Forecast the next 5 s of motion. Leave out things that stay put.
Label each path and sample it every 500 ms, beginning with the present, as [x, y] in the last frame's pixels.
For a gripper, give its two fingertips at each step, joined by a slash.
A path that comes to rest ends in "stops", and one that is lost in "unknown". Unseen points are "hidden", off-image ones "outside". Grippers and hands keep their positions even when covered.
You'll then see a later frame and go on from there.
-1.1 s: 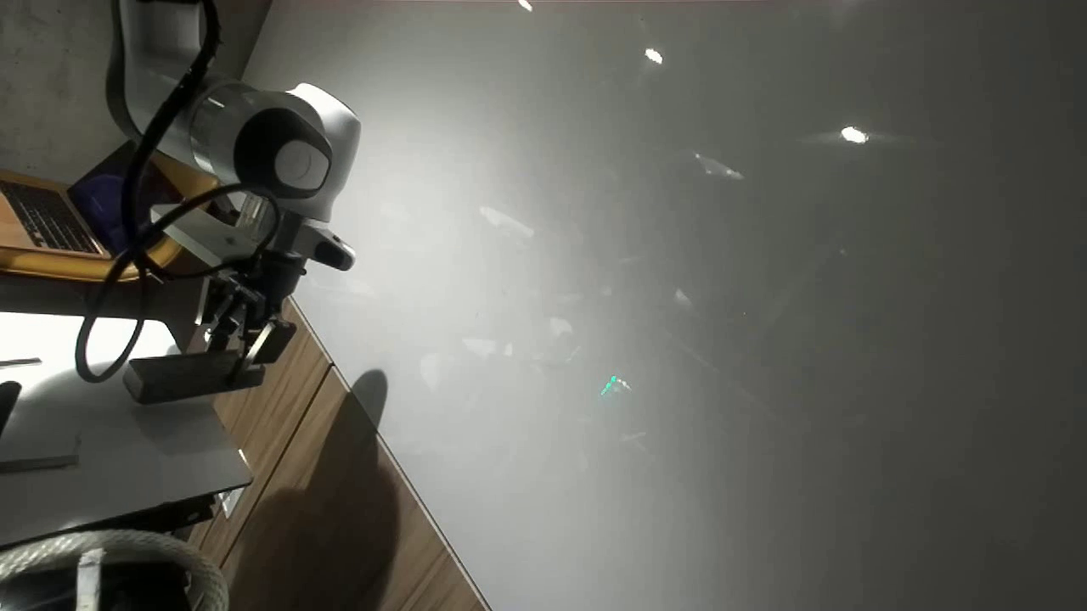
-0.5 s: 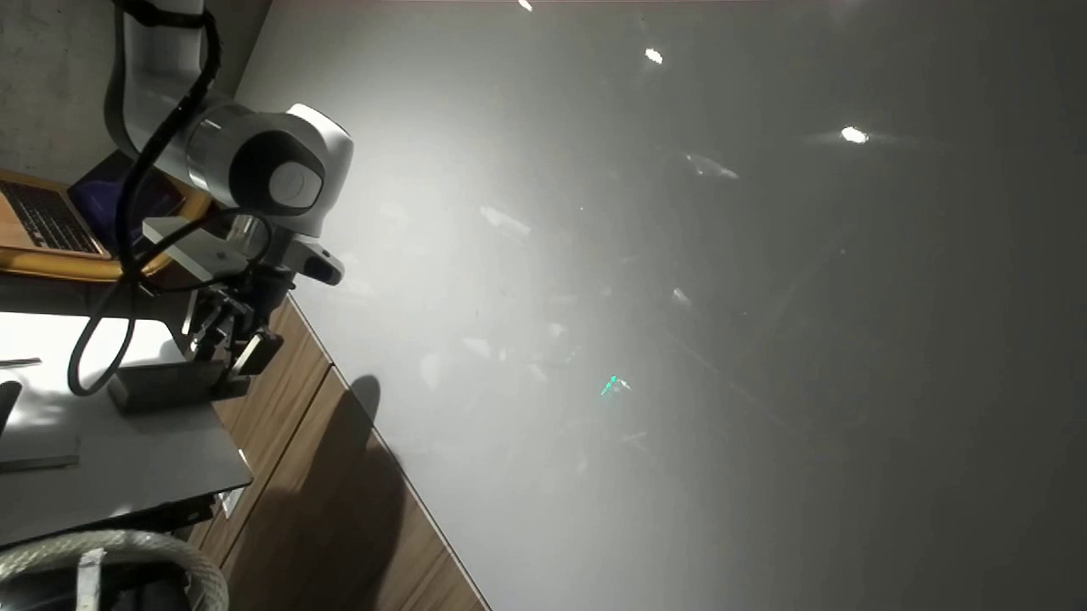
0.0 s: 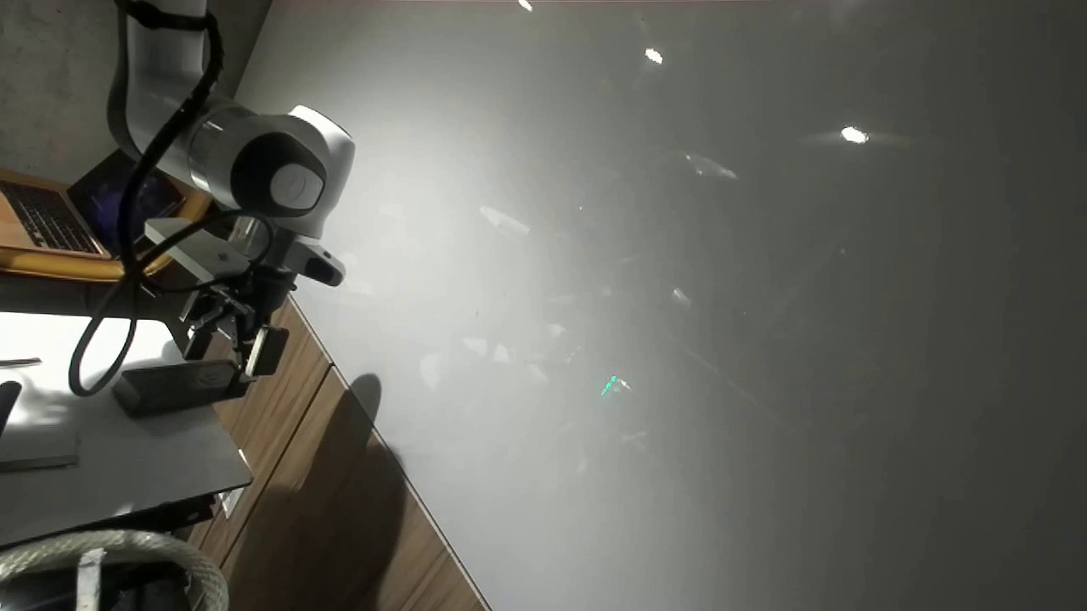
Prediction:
gripper: [232, 396]/[194, 363] [239, 393]/[199, 360] [240, 388]/[200, 355] [221, 397]/[191, 372] [214, 395]/[193, 374] [207, 389]/[190, 368] [212, 388]/[192, 359] [224, 375]/[198, 343] [279, 280]/[245, 256] [295, 192]/[259, 167] [288, 165]/[249, 139]

